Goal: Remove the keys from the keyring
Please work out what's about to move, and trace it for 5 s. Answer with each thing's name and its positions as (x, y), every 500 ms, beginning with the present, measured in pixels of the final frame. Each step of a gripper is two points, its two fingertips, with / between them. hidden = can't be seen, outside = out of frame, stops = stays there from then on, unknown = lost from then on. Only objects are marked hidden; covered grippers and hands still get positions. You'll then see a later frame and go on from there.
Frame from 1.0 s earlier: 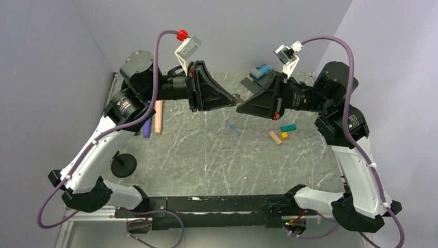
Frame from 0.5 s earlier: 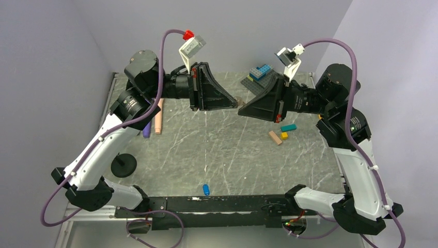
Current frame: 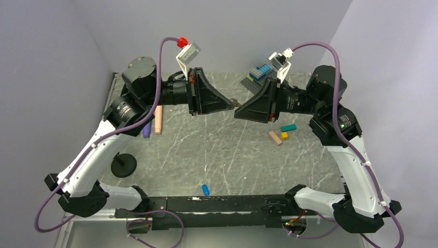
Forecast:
small metal keyring with key: (235, 103) (231, 108) (230, 113) (233, 114) hidden hidden hidden hidden hidden hidden hidden
robot's left gripper: (233, 105)/(233, 105) (228, 111)/(228, 111) (230, 117)/(230, 117) (201, 126)/(216, 137) (199, 168)/(214, 174) (199, 184)/(211, 187) (201, 188)/(205, 188) (201, 179)/(201, 179) (201, 151)/(201, 151) (180, 142)/(181, 142) (174, 148)/(175, 148)
robot's right gripper: (235, 114)/(235, 111) (233, 114)/(233, 110) (231, 116)/(231, 116) (234, 116)/(234, 116) (244, 125)/(244, 125) (246, 131)/(246, 131) (248, 133)/(248, 133) (246, 132)/(246, 132) (236, 131)/(236, 131) (221, 139)/(223, 140) (218, 137)/(229, 141)

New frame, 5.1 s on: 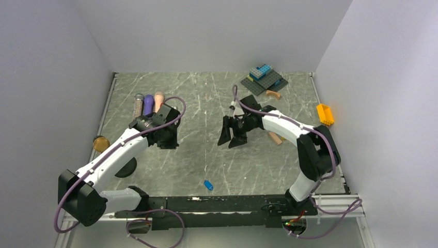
blue key tag: (208, 185) (208, 185) (209, 183) (211, 177) (215, 161) stops
robot's left gripper: (173, 148)/(174, 148) (172, 151)/(173, 151) (166, 157)/(167, 157) (161, 162)/(162, 162) (158, 165)/(159, 165) (157, 165)/(164, 164) (161, 151)/(179, 151) (163, 137)/(181, 141) (146, 135)/(167, 141) (126, 133)/(148, 133) (133, 128)/(153, 127)
robot's right gripper: (218, 145)/(228, 147) (210, 180)/(214, 179) (205, 188)/(209, 187) (208, 171)/(212, 171) (217, 136)/(222, 136) (222, 128)/(238, 127) (236, 130)/(255, 127) (252, 133)/(271, 135) (259, 145)/(276, 150) (263, 150)/(279, 155) (265, 154)/(281, 159)

